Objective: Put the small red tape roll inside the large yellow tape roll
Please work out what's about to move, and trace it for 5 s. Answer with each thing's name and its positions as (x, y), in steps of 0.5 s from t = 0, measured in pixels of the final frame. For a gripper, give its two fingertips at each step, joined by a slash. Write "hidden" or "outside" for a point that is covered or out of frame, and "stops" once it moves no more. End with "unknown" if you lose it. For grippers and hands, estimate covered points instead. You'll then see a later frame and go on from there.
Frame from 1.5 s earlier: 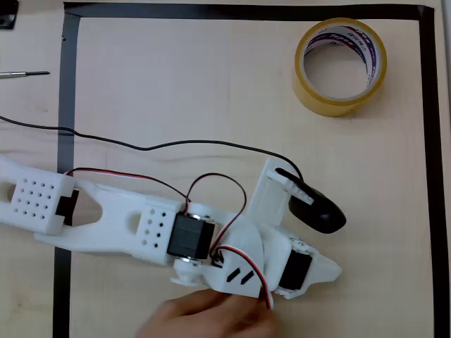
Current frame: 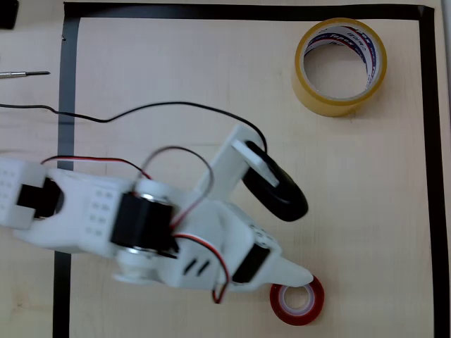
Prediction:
small red tape roll: (297, 299) (297, 299) (297, 297) (297, 293) (276, 278) (230, 245) hidden (261, 137) (297, 54) (326, 41) (327, 54)
gripper: (279, 247)/(307, 275) (293, 278)/(323, 313) (313, 311)/outside (303, 294)/(326, 323) (276, 275)/(300, 302) (223, 249)/(241, 267) (224, 224)/(231, 229) (256, 164)/(265, 167) (322, 15)/(330, 13) (351, 52)/(358, 51) (351, 56)/(363, 55)

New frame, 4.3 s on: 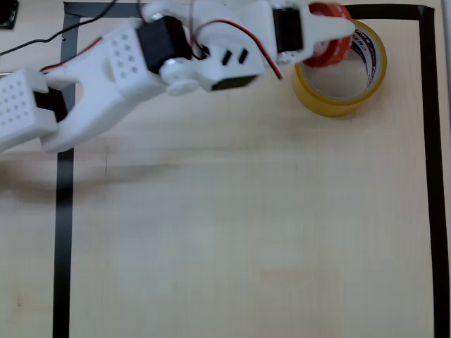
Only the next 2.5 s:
small red tape roll: (326, 35) (327, 49) (328, 63) stops
gripper: (343, 35)/(351, 34) (352, 54)/(361, 53) (339, 67)/(353, 66) (232, 19)/(250, 14) (58, 78)/(63, 80) (73, 149)/(74, 150)

